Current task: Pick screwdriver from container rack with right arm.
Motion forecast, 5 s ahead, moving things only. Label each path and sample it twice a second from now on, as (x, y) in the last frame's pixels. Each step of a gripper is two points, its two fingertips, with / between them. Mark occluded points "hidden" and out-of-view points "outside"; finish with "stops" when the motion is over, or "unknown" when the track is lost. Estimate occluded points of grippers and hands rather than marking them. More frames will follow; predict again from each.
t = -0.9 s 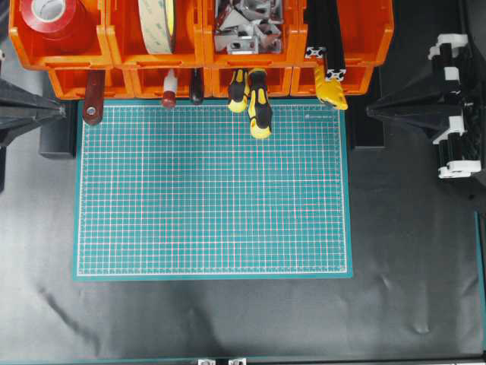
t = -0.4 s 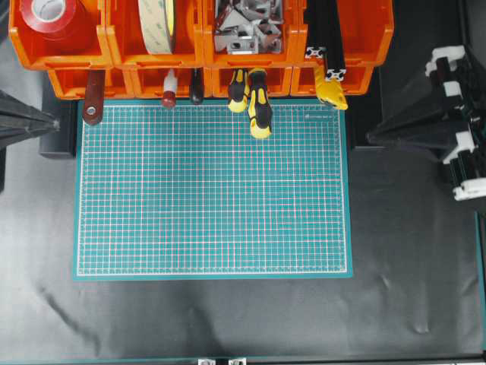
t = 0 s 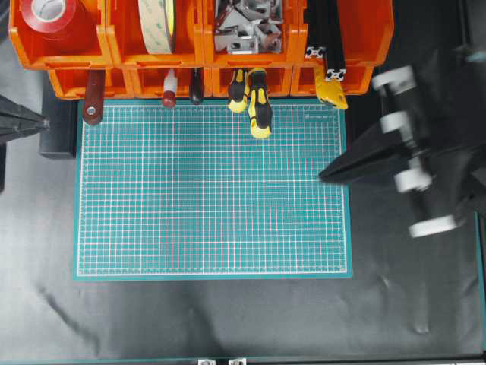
large yellow and black screwdriver: (257, 79) (257, 79) (257, 79) (257, 79) (257, 79) (257, 79) (258, 80) (258, 82) (267, 103) (288, 145) (286, 202)
robot's left gripper: (53, 122)/(52, 128) (55, 125)/(54, 131) (55, 126)/(54, 132) (56, 127)/(55, 133) (56, 127)/(55, 133) (57, 129)/(56, 135) (57, 129)/(56, 135) (58, 130)/(57, 136) (55, 129)/(54, 135) (55, 129)/(54, 135) (32, 123)/(31, 129)
robot's right gripper: (321, 182)/(319, 172) (279, 162)/(278, 153) (282, 164)/(283, 148) (273, 167)/(272, 120) (263, 151)/(261, 106) (257, 141)/(254, 98) (257, 131)/(255, 105) (257, 129)/(258, 103) (270, 146)/(274, 122) (302, 190)/(310, 168) (302, 270)/(309, 250)

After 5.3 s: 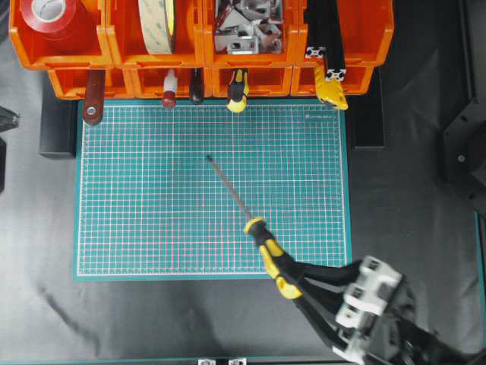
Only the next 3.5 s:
large yellow and black screwdriver: (256, 229) (217, 208) (194, 190) (201, 190) (206, 189) (212, 183) (217, 173) (222, 164)
robot's left gripper: (24, 117)/(22, 123) (22, 114)/(21, 120) (41, 120)/(39, 126) (36, 118)/(34, 124) stops
robot's right gripper: (284, 284)/(283, 267) (251, 246)/(241, 232) (225, 224)/(212, 210) (237, 225)/(223, 211) (241, 229)/(227, 215) (254, 234)/(229, 205) (255, 235)/(230, 204) (255, 228)/(244, 183)

